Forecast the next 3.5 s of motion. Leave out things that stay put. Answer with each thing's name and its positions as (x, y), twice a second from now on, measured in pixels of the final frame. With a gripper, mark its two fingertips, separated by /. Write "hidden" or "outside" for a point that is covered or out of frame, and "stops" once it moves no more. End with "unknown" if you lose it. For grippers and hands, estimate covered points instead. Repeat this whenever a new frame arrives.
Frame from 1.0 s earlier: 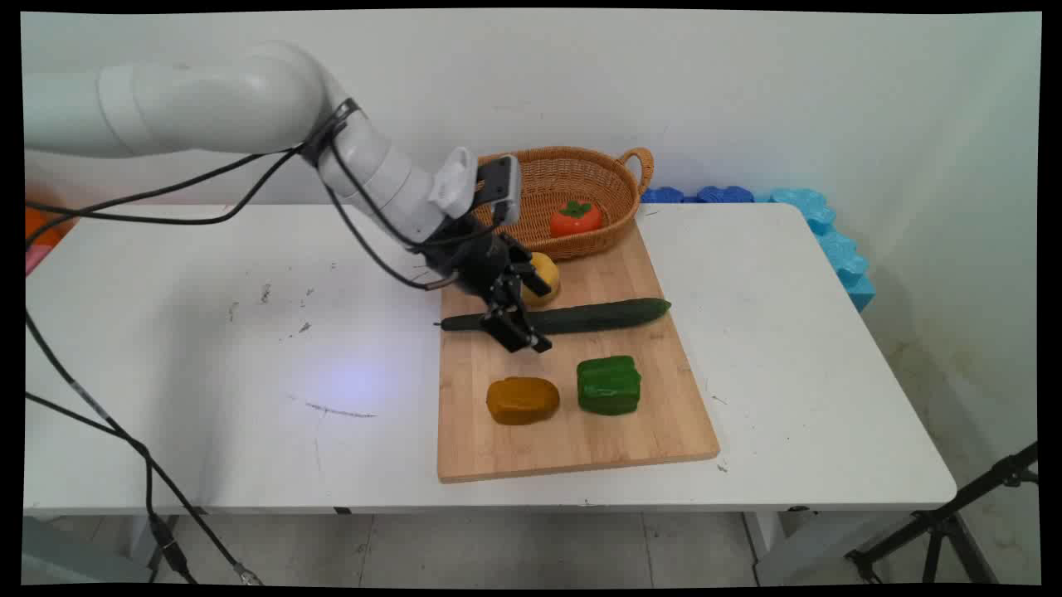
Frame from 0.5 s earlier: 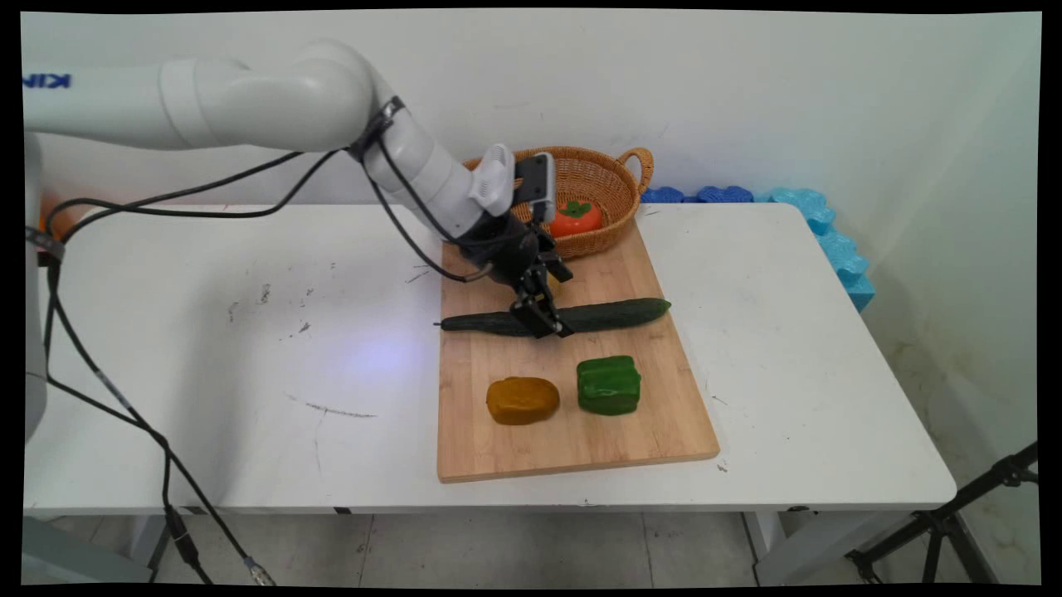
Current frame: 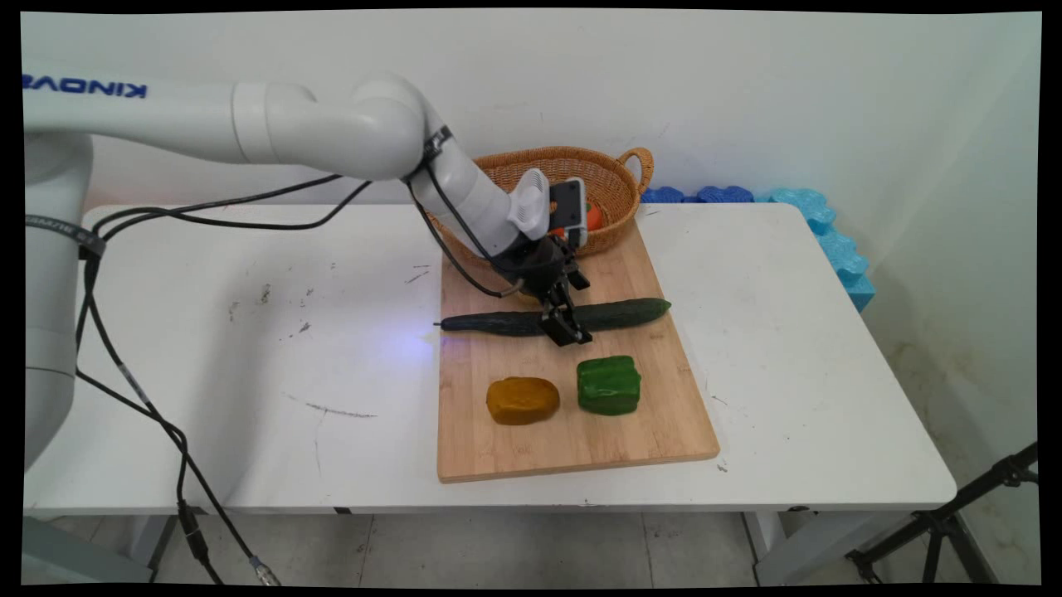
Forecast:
dark green cucumber: (556, 318) (557, 320) (558, 319) (554, 296) (548, 259) (529, 205) (517, 181) (511, 173)
black robot gripper: (582, 340)/(582, 287) (587, 335)/(590, 301) (589, 331)/(592, 304) (586, 305)/(589, 279) (581, 265)/(584, 239) (562, 210)/(564, 187) (547, 188)/(549, 165) (535, 184)/(538, 162)

